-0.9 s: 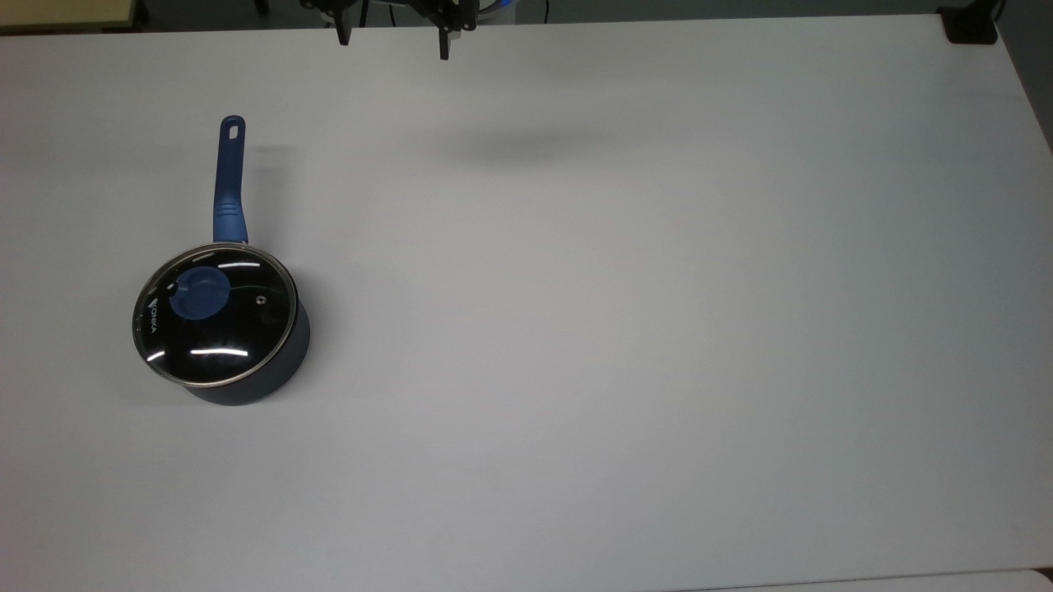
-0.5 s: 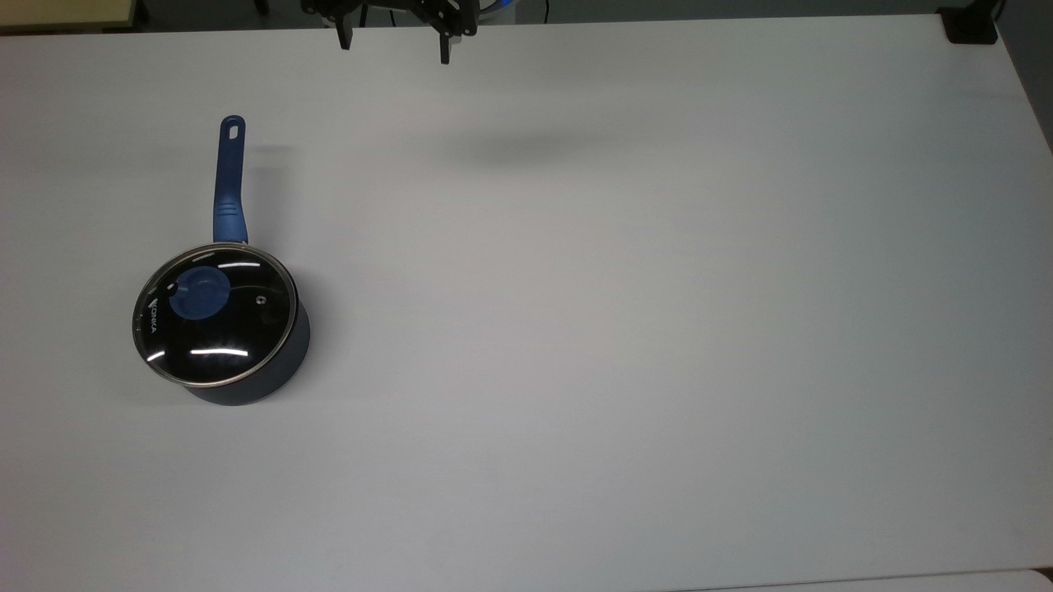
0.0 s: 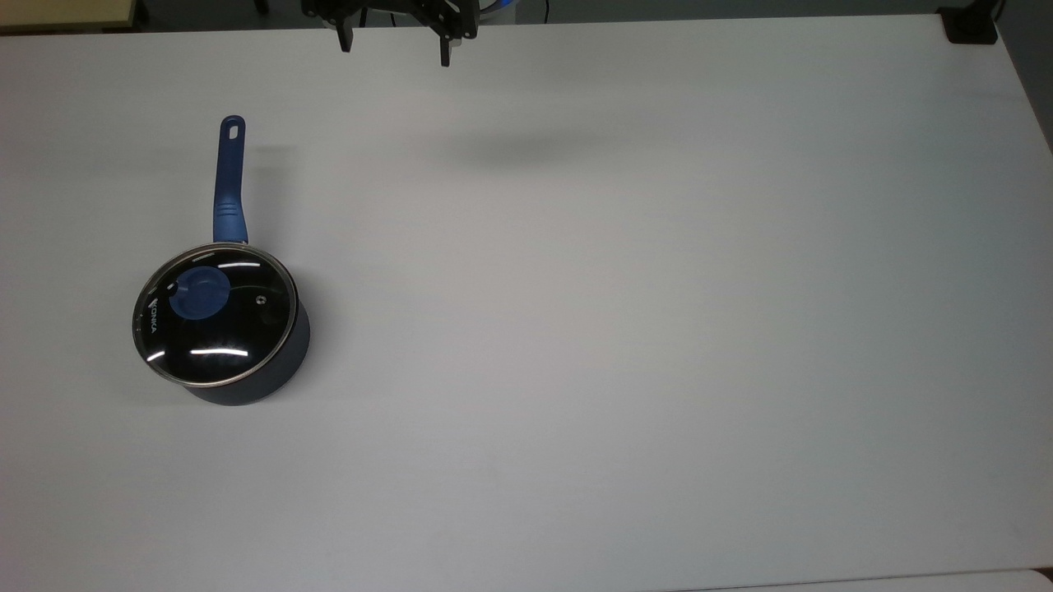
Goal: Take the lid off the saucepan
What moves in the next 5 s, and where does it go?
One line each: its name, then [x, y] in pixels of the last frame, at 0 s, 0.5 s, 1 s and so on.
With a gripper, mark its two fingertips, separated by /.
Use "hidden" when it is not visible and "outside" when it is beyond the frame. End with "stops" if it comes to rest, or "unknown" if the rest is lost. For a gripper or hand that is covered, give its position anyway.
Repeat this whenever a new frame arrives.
glass lid with blue knob: [214, 312] [214, 312] [214, 312] [214, 312] [214, 312] [211, 313] [211, 313] [262, 294] [409, 253] [467, 251] [471, 257]
black robot gripper: [345, 51]/[444, 66] [328, 102]/[427, 114] [208, 163]/[299, 187] [153, 252]/[239, 272] [156, 282]/[238, 299] [163, 287]/[228, 299] [169, 287]/[223, 295] [221, 268]/[277, 275] [376, 237]/[432, 240] [439, 241]/[497, 235] [443, 224]/[513, 222]

